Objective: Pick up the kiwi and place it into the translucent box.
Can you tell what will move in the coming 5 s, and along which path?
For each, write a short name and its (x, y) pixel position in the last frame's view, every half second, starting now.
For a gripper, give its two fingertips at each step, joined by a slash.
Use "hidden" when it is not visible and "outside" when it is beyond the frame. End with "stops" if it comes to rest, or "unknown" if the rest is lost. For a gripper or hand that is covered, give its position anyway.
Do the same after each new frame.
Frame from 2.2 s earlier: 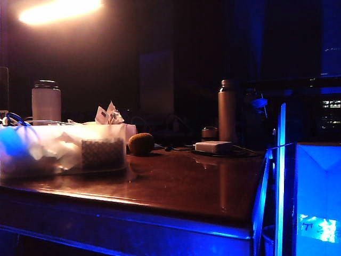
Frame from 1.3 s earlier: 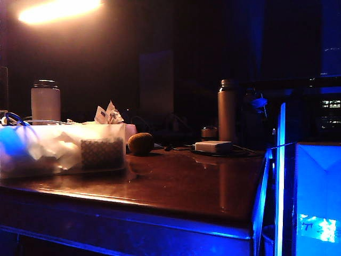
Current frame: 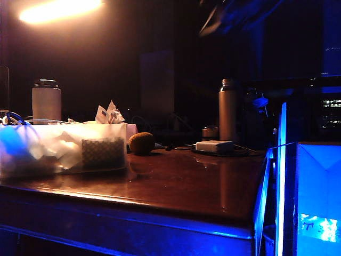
brown kiwi: (141, 144) (141, 144) (141, 144) (142, 144) (142, 143) (139, 144) (133, 144) stops
robot's right gripper: (200, 35)/(201, 35) (170, 86)/(170, 86) (149, 118)/(149, 117) (148, 128)/(148, 128) (149, 133)/(149, 133) (151, 137)/(152, 136) (155, 101)/(156, 100) (141, 120)/(141, 119) (120, 121)/(121, 121) (127, 129)/(128, 129) (135, 127)/(136, 127)

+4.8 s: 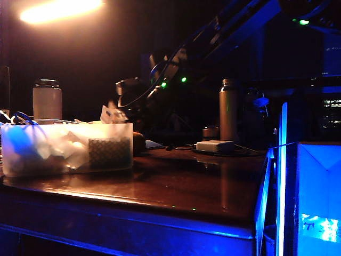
brown kiwi: (133, 144) (133, 144) (133, 144) (133, 144) (132, 145) (139, 142) (141, 143) (139, 145) (140, 146) stops
translucent plastic box: (67, 149) (69, 149) (68, 149) (63, 149) (55, 150) stops
robot's left gripper: outside outside outside (59, 1)/(60, 1) (59, 1)/(60, 1) (59, 1)/(60, 1) (59, 1)/(60, 1) (59, 1)/(60, 0) (56, 4)/(57, 3) (28, 52)/(32, 51) (10, 132)/(15, 132)
robot's right gripper: (136, 131)/(137, 131) (139, 104)/(140, 103) (148, 127)/(148, 127) (139, 130)/(140, 129) (131, 132)/(131, 132) (141, 133)/(142, 133) (159, 129)/(159, 129) (167, 80)/(167, 80) (128, 67)/(128, 68) (129, 66)/(130, 66) (139, 44)/(140, 45)

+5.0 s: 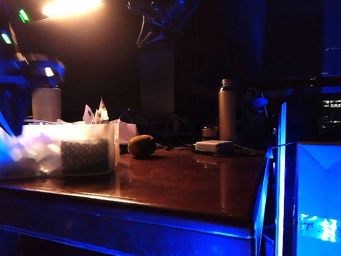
brown kiwi: (142, 146) (142, 146) (142, 146) (142, 146) (142, 146) (142, 146) (142, 146) (141, 144) (140, 140) (144, 111) (126, 67)
pink tissue pack: (119, 134) (123, 133) (129, 132) stops
robot's left gripper: (12, 135)/(17, 136) (24, 156)/(29, 157) (38, 125)/(42, 125) (63, 1)/(68, 0) outside outside outside outside outside outside outside
robot's right gripper: (139, 44)/(140, 45) (141, 45)/(142, 45) (152, 50)/(152, 50) (152, 105)/(156, 101) (135, 124)/(140, 108) (131, 141)/(136, 124) (135, 152)/(142, 135) (136, 151)/(142, 137) (135, 148)/(142, 136) (139, 119)/(147, 109) (121, 63)/(132, 61)

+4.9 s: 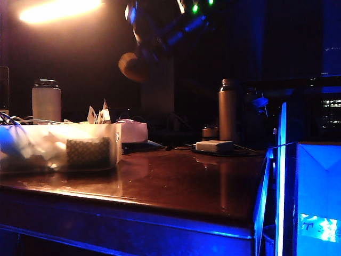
brown kiwi: (134, 67) (91, 65) (77, 101) (72, 119) stops
robot's right gripper: (127, 67)/(138, 63) (84, 62)/(97, 61) (60, 89)/(79, 87) (111, 76)/(114, 75) outside outside outside outside outside outside outside

